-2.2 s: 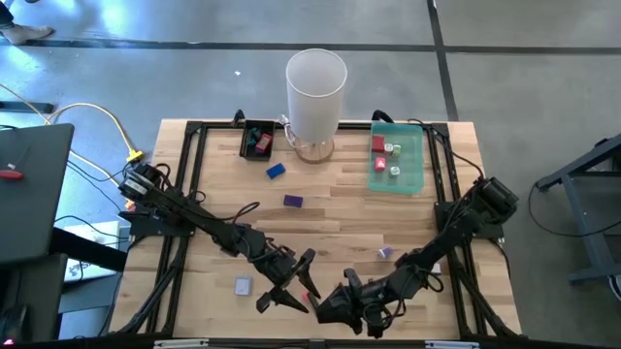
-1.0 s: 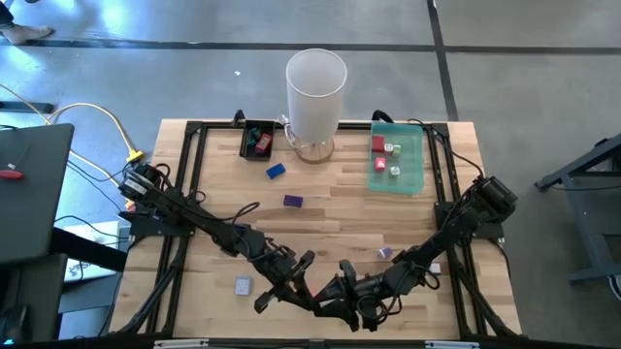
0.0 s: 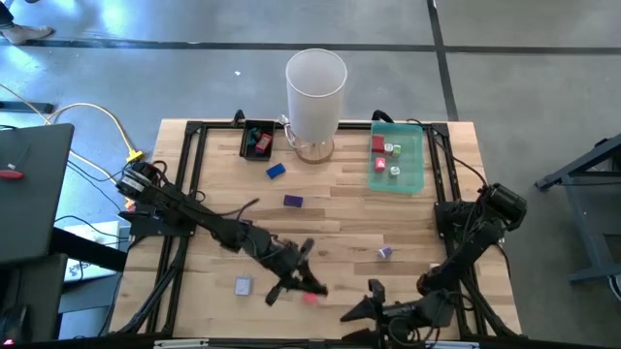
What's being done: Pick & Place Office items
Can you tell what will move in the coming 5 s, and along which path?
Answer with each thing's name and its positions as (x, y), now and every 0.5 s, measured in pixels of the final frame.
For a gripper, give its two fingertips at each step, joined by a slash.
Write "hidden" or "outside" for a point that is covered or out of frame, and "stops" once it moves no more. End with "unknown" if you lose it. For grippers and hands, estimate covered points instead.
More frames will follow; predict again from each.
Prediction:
black eraser block: (321, 288) (305, 235) (278, 180) hidden hidden hidden hidden hidden hidden hidden (259, 141)
robot's left gripper: (322, 291)/(320, 294) (311, 231)/(311, 235) (277, 183)/(279, 185) (253, 142)/(256, 143) (258, 139)/(260, 140) (261, 139)/(264, 139) (260, 136)/(262, 137) (259, 138)/(263, 139) (258, 136)/(265, 139) (254, 135)/(261, 139) (255, 159)/(260, 166)
robot's right gripper: (342, 337)/(340, 320) (344, 345)/(340, 327) (333, 319)/(332, 301) (328, 280)/(331, 266) (315, 261)/(318, 248) (316, 265)/(318, 251) stops

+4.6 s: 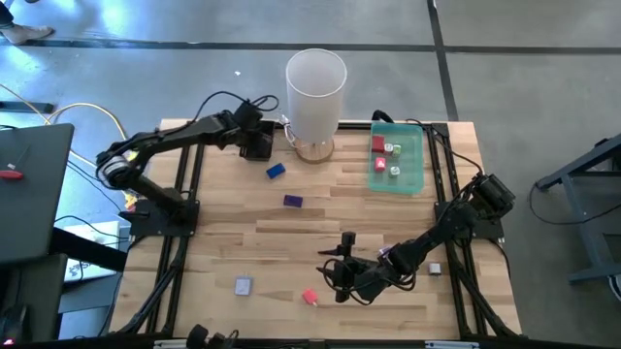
robot's left gripper: (251, 134)/(259, 138) (253, 174)/(258, 181) (249, 225)/(251, 235) (250, 228)/(252, 245) (240, 244)/(249, 256) (248, 273)/(250, 288) (253, 285)/(249, 306) (238, 260)/(245, 282) (226, 263)/(243, 278) (225, 268)/(245, 276) (215, 275)/(236, 279)
robot's right gripper: (317, 267)/(318, 253) (314, 270)/(315, 256) (312, 272)/(313, 258) (314, 273)/(316, 259) (314, 268)/(317, 255) (309, 276)/(310, 262) (309, 283)/(310, 268) (310, 284)/(310, 269) (310, 284)/(311, 269) (310, 284)/(310, 269) (311, 290)/(311, 275)

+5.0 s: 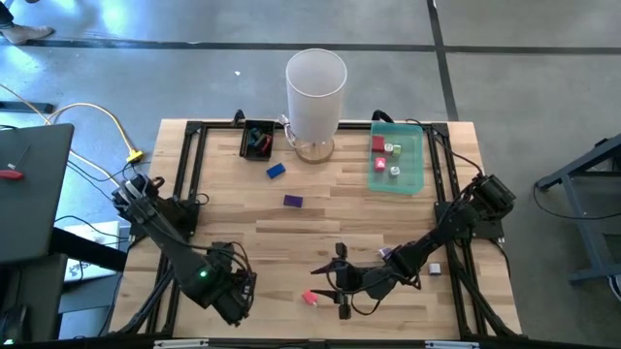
robot's left gripper: (215, 275)/(236, 279) (228, 279)/(247, 282) (229, 283)/(247, 286) (231, 280)/(249, 283) (233, 285)/(251, 288) (234, 283)/(251, 287) (233, 283)/(250, 288) (236, 283)/(247, 287) (247, 280)/(252, 284) (285, 256)/(288, 263) (300, 254)/(302, 263)
robot's right gripper: (311, 290)/(311, 275) (312, 296)/(311, 280) (312, 296)/(311, 281) (313, 298)/(311, 283) (312, 298)/(311, 283) (312, 300)/(311, 284) (312, 300)/(311, 284) (312, 300)/(311, 284) (312, 300)/(311, 284) (311, 299)/(310, 283) (297, 271)/(297, 255)

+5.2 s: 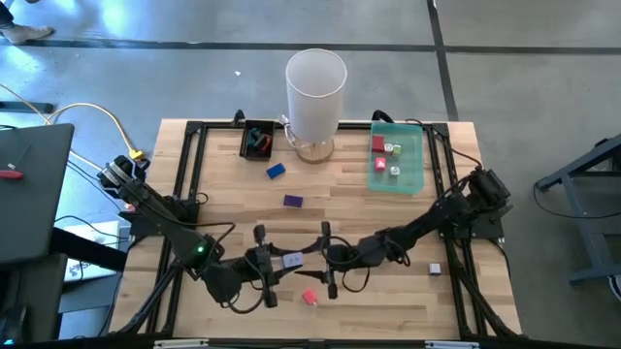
light blue charger: (292, 260) (298, 258) (298, 261) (308, 256) (347, 217) (396, 171) hidden hidden hidden hidden hidden
robot's left gripper: (301, 252)/(303, 261) (307, 250)/(308, 259) (307, 252)/(308, 264) (307, 252)/(309, 277) (297, 245)/(298, 270) (290, 228)/(293, 249) (284, 236)/(287, 256) (282, 241)/(285, 262) stops
robot's right gripper: (295, 273)/(294, 257) (294, 271)/(293, 257) (294, 271)/(293, 262) (296, 264)/(296, 256) (342, 225)/(346, 219) (403, 188)/(410, 186) (407, 164)/(413, 162) (406, 161)/(412, 160) (401, 162)/(408, 161) (399, 161)/(411, 158) (397, 151)/(408, 144)

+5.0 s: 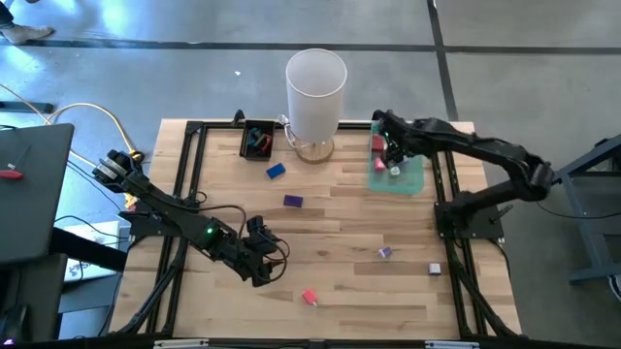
robot's right gripper: (397, 151)/(408, 144) (373, 203)/(381, 194) (378, 250)/(379, 236) (372, 258)/(371, 244) (375, 262)/(373, 248) (382, 261)/(377, 247) (387, 258)/(382, 245) (389, 258)/(384, 246) (384, 259)/(381, 247) (377, 258)/(376, 250) (365, 235)/(367, 227)

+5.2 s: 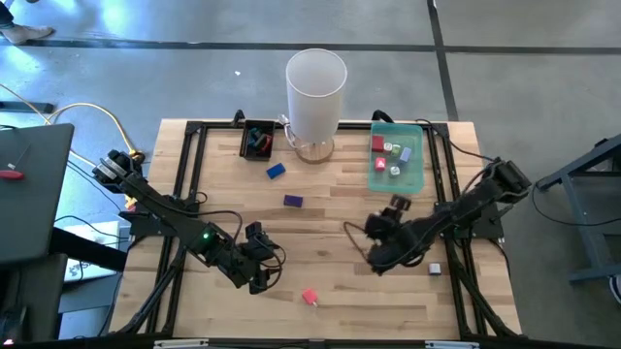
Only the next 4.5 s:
small lavender charger: hidden (387, 187) (390, 178) (388, 172) (382, 172) (377, 173) (375, 175) (373, 178) stops
robot's left gripper: (280, 248)/(283, 269) (279, 250)/(281, 271) (278, 252)/(280, 273) (278, 252)/(280, 273) (279, 254)/(281, 274) (279, 254)/(281, 275) (279, 254)/(281, 275) (279, 254)/(281, 275) (279, 254)/(281, 275) (278, 261)/(280, 281)
robot's right gripper: (377, 219)/(380, 212) (384, 197)/(389, 191) (385, 179)/(391, 175) (386, 170)/(392, 167) (382, 167)/(388, 166) (374, 174)/(380, 172) (373, 175)/(381, 171) (364, 171)/(370, 167) (358, 192)/(360, 186) (359, 215)/(360, 209)

